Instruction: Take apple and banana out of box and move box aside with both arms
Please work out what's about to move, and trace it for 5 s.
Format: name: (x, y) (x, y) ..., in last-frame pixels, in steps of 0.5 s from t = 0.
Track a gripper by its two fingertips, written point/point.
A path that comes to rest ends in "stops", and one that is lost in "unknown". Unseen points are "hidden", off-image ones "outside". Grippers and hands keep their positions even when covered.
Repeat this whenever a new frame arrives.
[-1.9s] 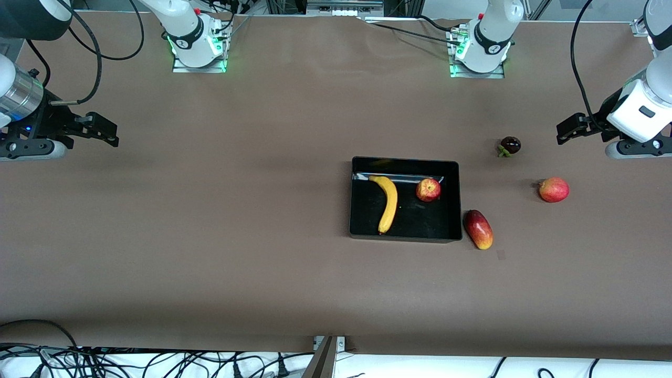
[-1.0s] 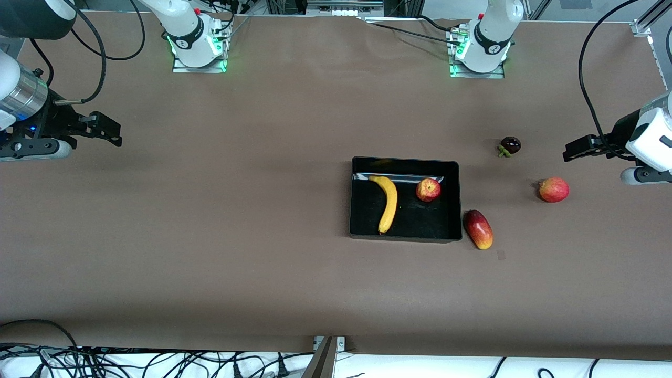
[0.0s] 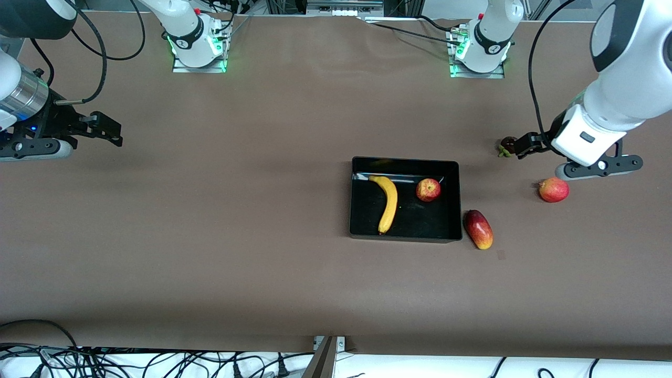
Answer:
red-yellow apple: (428, 190) (428, 190) (428, 190) (428, 190) (428, 190) hidden hidden hidden (516, 203) (517, 219) (518, 223)
robot's left gripper: (521, 155)/(561, 150) (528, 160)/(567, 161) (506, 183)/(541, 185) (451, 182)/(483, 188) (407, 181)/(436, 187) (417, 184)/(445, 190) (422, 186)/(442, 191) (425, 185)/(445, 189) (491, 182)/(514, 187) (512, 216)/(531, 224) (505, 208)/(534, 222)

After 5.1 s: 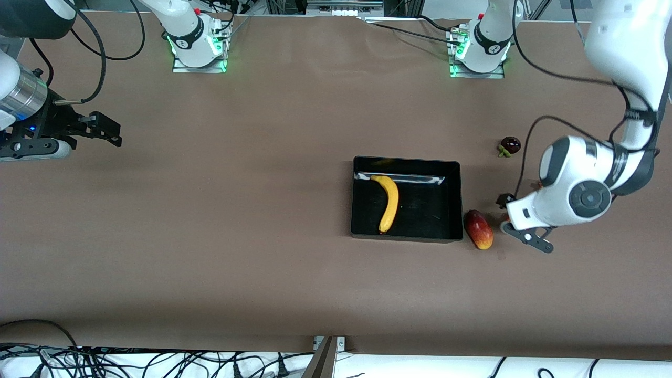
yellow banana: (388, 202) (388, 202) (388, 202) (388, 202) (392, 200) (404, 195) (468, 191) (506, 178) (496, 164) (483, 161) (481, 162)
robot's left gripper: (502, 205)/(530, 220) (424, 185)/(456, 192) (376, 195)/(404, 195) (376, 197)/(402, 196) (387, 197)/(397, 197) (400, 191)/(411, 190) (470, 185)/(483, 185) (515, 178)/(526, 180) (492, 157)/(503, 160) (481, 157)/(503, 162) (516, 162)/(549, 168)
robot's right gripper: (77, 145)/(118, 143) (77, 145)/(118, 143) (77, 145)/(118, 143) (77, 145)/(118, 143) (77, 145)/(118, 143) (77, 145)/(118, 143) (77, 145)/(118, 143) (77, 145)/(118, 143) (78, 145)/(119, 143) (115, 154)/(153, 148) (216, 169)/(250, 161)

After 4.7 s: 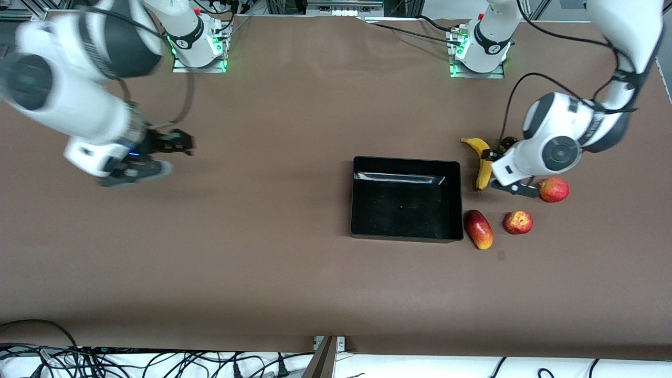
black box: (406, 200) (406, 200) (406, 200) (406, 200) (396, 201) (354, 210) (271, 218) (209, 222) (208, 218) stops
robot's left gripper: (489, 158)/(518, 164) (537, 162)/(574, 170) (580, 156)/(623, 163) (603, 150)/(646, 152) (580, 141)/(624, 139) (568, 142)/(611, 142) (548, 142)/(590, 144) stops
robot's right gripper: (154, 161)/(190, 153) (255, 169)/(287, 163) (327, 179)/(357, 175) (339, 188)/(363, 184) (345, 193)/(347, 193) (293, 208)/(295, 207) (185, 224)/(187, 224) (153, 219)/(155, 219) (153, 213)/(157, 213) (123, 211)/(150, 208) (69, 168)/(107, 161)

